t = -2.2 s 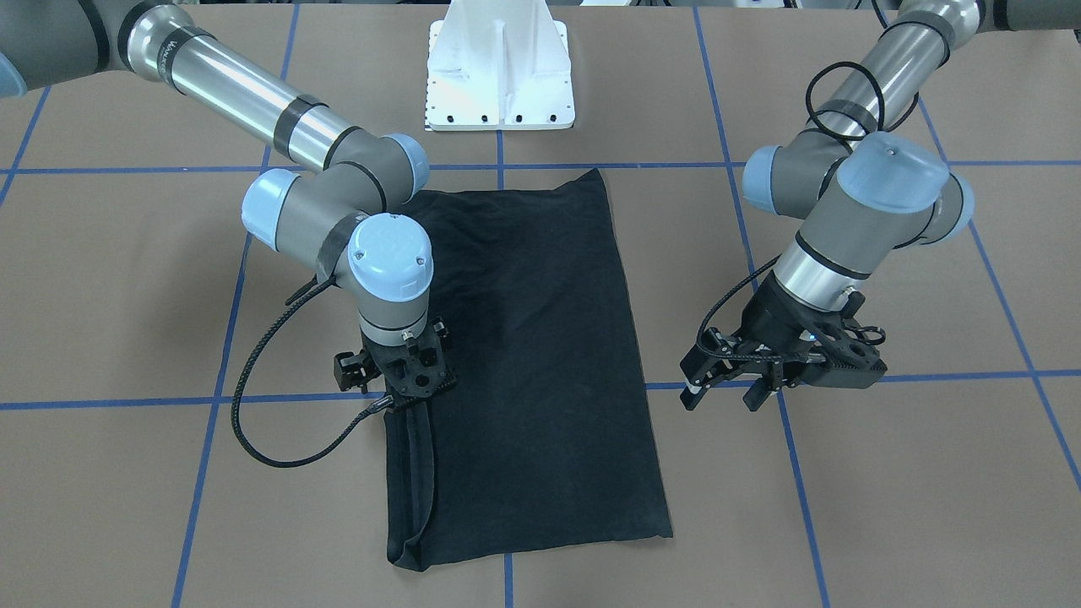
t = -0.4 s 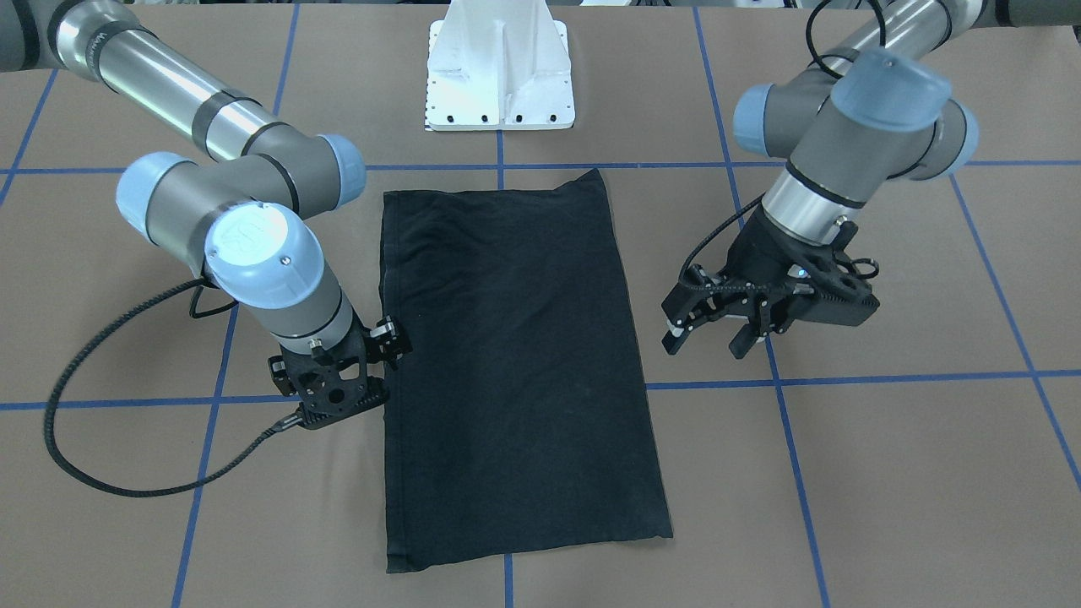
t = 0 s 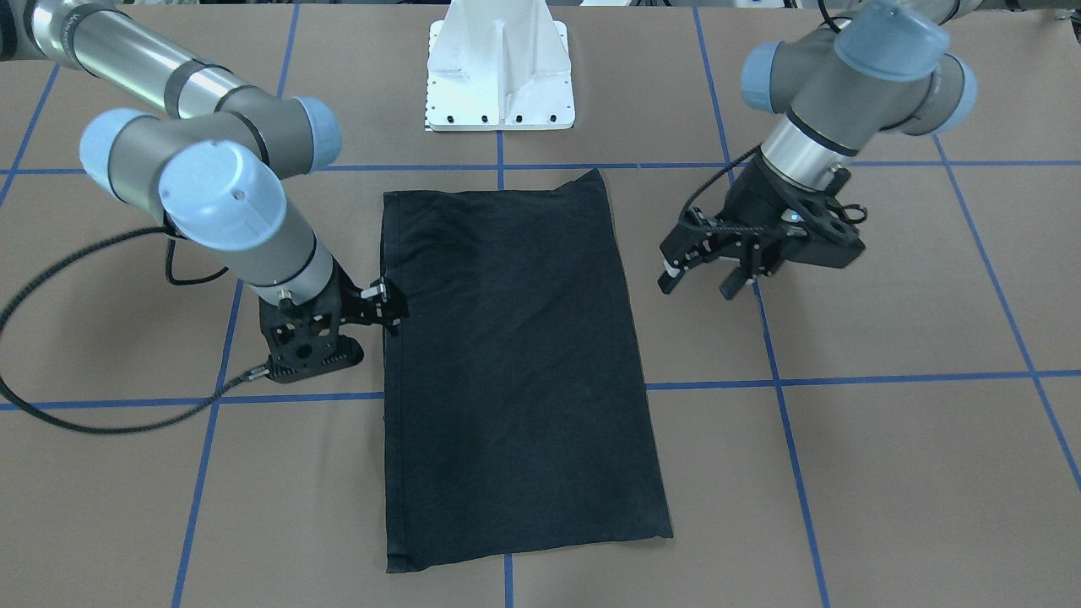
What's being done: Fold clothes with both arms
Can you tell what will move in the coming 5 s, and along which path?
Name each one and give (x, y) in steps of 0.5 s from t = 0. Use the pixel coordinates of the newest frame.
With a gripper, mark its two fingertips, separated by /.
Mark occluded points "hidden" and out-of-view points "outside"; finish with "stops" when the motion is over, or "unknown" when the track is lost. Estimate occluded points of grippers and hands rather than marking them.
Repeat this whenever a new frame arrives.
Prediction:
robot's left gripper: (709, 284)/(654, 278) (642, 225)/(595, 224) (628, 181)/(583, 180) (614, 174)/(569, 174) (608, 186)/(565, 188) (601, 188)/(563, 190) (595, 191)/(566, 192) (578, 189)/(577, 190) (575, 181)/(574, 181) (572, 170)/(570, 170) (567, 167)/(566, 167)
robot's right gripper: (392, 317)/(325, 334) (370, 261)/(305, 275) (351, 236)/(290, 252) (353, 232)/(294, 248) (354, 232)/(294, 248) (353, 234)/(294, 250) (352, 233)/(293, 249) (354, 232)/(296, 248) (387, 218)/(330, 227) (428, 205)/(374, 210) (424, 203)/(371, 208)

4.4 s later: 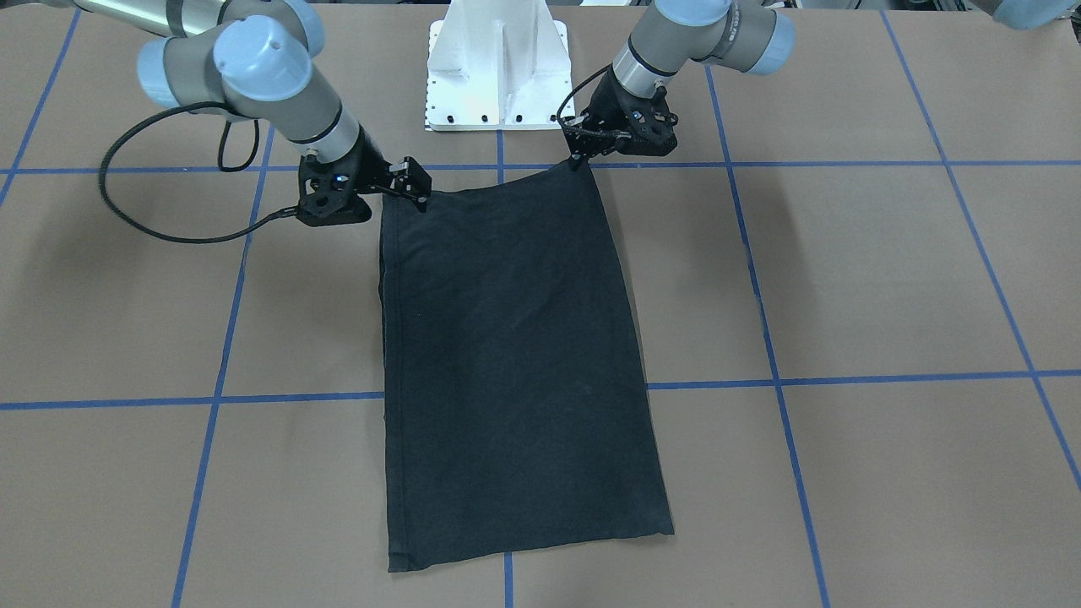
robot's right gripper: (422, 207)/(368, 212) (426, 203)/(373, 208) (421, 201)/(369, 205) (425, 193)/(373, 197) (426, 194)/(375, 198) (424, 200)/(375, 203) (421, 202)/(379, 205) (418, 204)/(386, 206) (407, 205)/(406, 205) (410, 197)/(409, 197) (406, 167)/(404, 167)

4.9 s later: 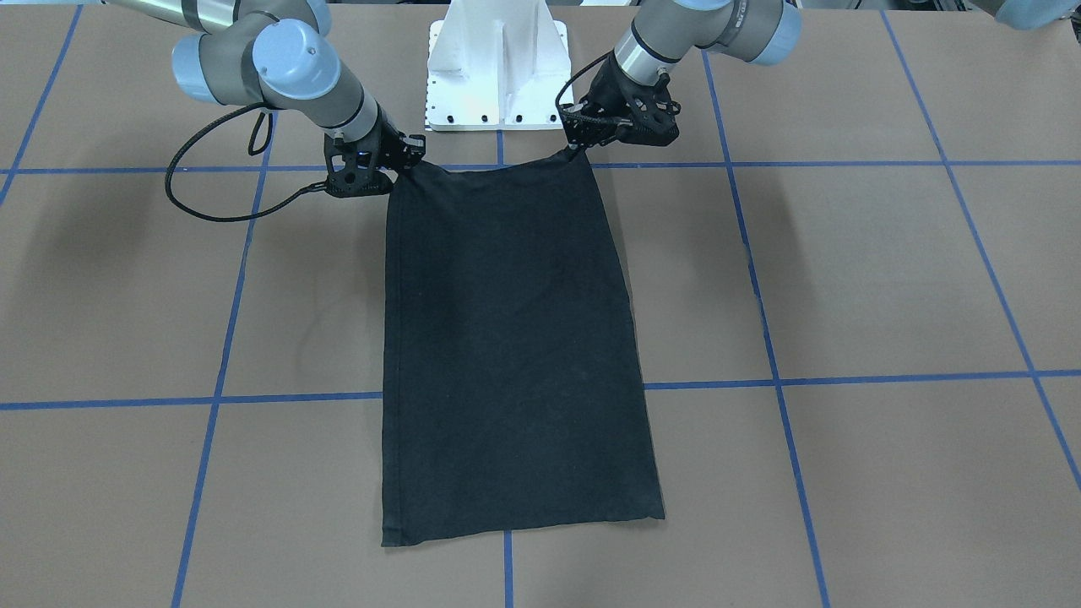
black t-shirt: (512, 353) (500, 335) (490, 318) (490, 324) (490, 342) (492, 374) (493, 399) (492, 401) (492, 405) stops
robot's left gripper: (568, 161)/(567, 161) (567, 153)/(566, 153) (560, 123)/(559, 123) (580, 150)/(579, 150) (574, 251)/(572, 251) (610, 345)/(608, 345) (621, 417)/(619, 417) (627, 431)/(625, 431) (612, 449)/(610, 450) (621, 467)/(605, 472) (661, 465)/(602, 483)
robot's right gripper: (407, 171)/(406, 171) (390, 139)/(389, 139) (377, 142)/(375, 142) (353, 166)/(352, 166) (355, 222)/(354, 222) (360, 326)/(359, 325) (355, 389)/(354, 388) (351, 419)/(350, 419) (348, 427)/(347, 427) (352, 434)/(335, 429) (379, 432)/(320, 414)

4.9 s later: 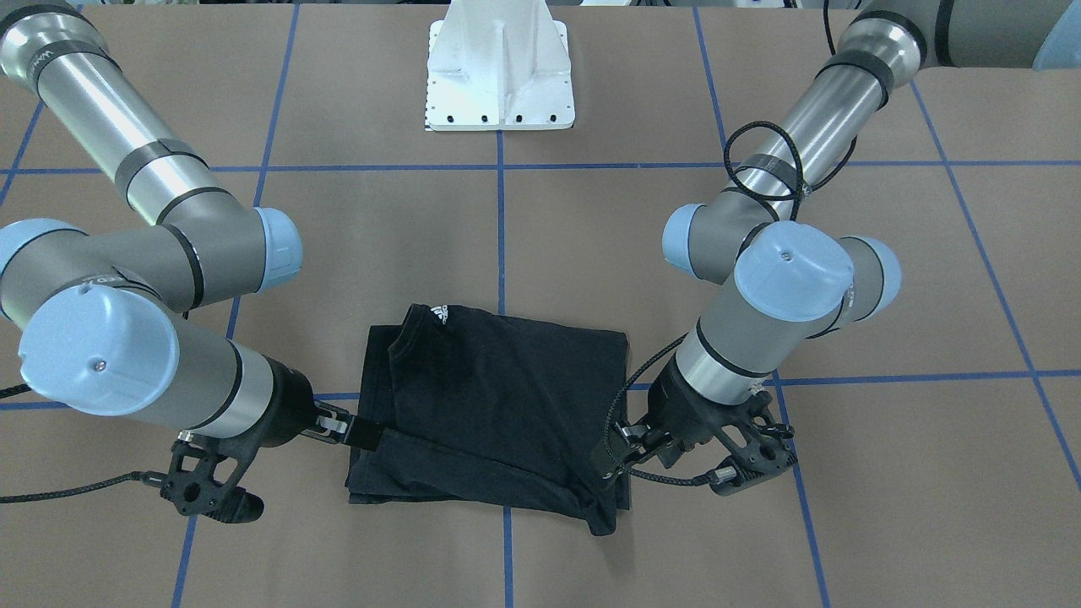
robot's left gripper: (660, 465)/(601, 483) (670, 455)/(611, 472) (714, 396)/(658, 405) (823, 345)/(762, 344) (918, 329)/(852, 323) (1031, 317)/(961, 308) outside/(1044, 287) outside/(1058, 278) outside outside outside
robot's right gripper: (371, 437)/(317, 420) (426, 402)/(361, 390) (377, 421)/(307, 414) (178, 421)/(104, 426) (37, 395)/outside outside outside outside outside outside outside

